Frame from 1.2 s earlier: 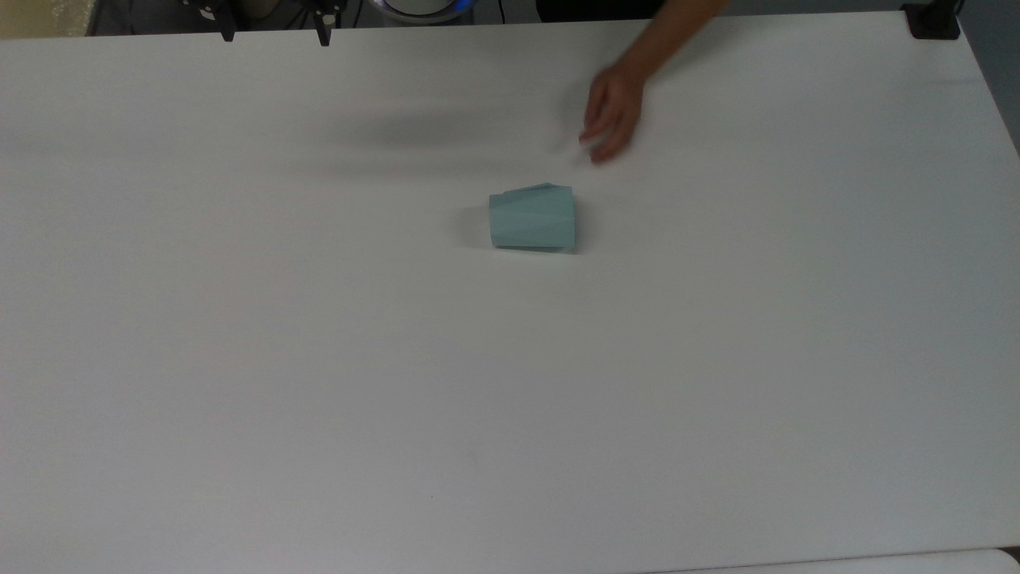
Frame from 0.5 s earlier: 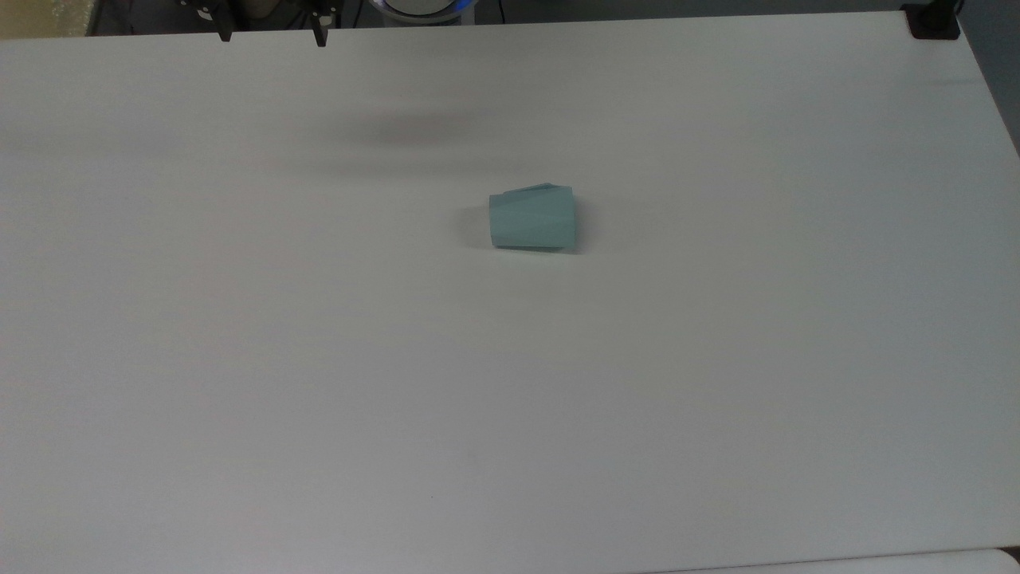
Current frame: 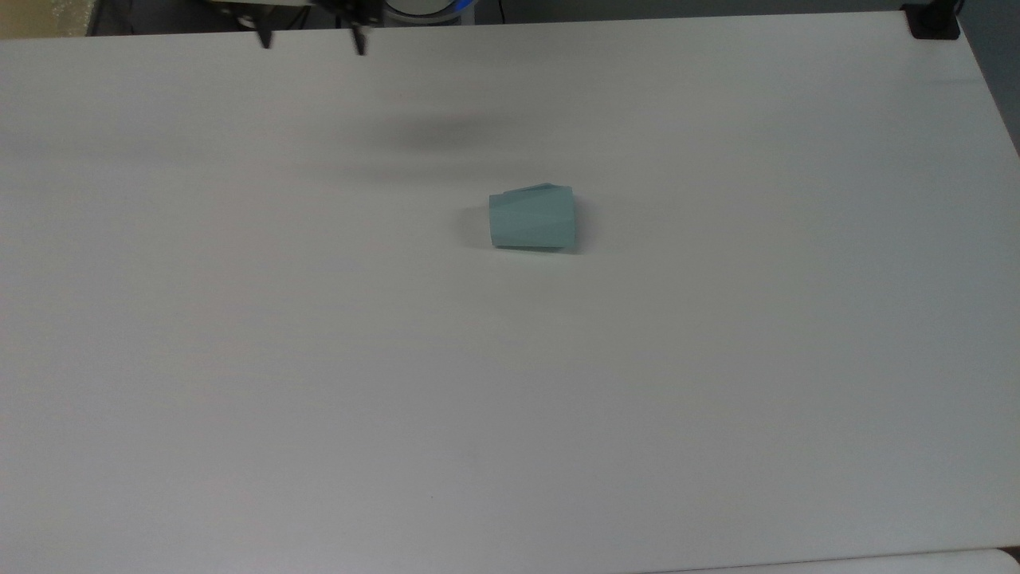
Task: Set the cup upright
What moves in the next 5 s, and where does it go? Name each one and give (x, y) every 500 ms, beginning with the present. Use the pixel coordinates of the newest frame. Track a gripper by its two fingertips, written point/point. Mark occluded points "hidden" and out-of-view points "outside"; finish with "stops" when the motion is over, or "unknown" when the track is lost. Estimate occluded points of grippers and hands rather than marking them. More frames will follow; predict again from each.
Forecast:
teal hexagonal cup: (534, 218) (534, 218) (534, 218) (534, 218) (534, 218) (534, 218) (534, 218) (534, 218) (532, 218) (528, 219) (513, 205)
black two-finger gripper: (266, 46)/(362, 53) (389, 60)/(484, 79) (507, 92)/(589, 121) (572, 119)/(635, 156) (581, 141)/(628, 180) (566, 174)/(601, 209) (545, 194)/(574, 226) (531, 203)/(553, 229) (522, 210)/(532, 223) (514, 208)/(519, 214) (490, 193)/(494, 199)

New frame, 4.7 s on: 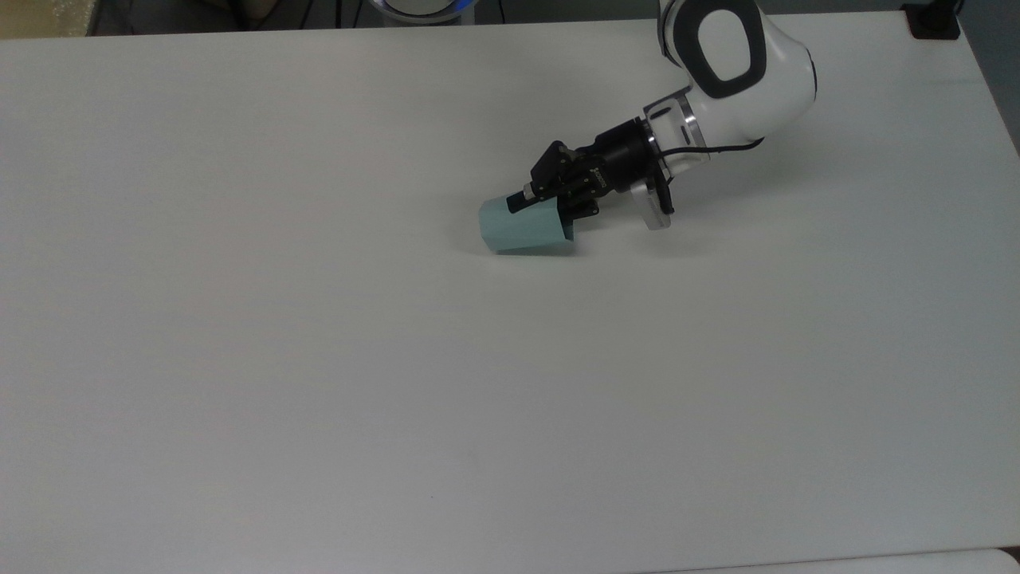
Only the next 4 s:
teal hexagonal cup: (526, 220) (504, 196) (467, 178) (404, 152) (360, 137) (354, 147) (377, 175) (386, 182) (386, 183)
black two-finger gripper: (510, 206)/(515, 212) (477, 186)/(481, 191) (434, 170)/(440, 172) (372, 148)/(379, 148) (328, 136)/(335, 134) (323, 148)/(330, 145) (347, 175)/(353, 173) (355, 183)/(362, 182) (336, 183)/(382, 177)

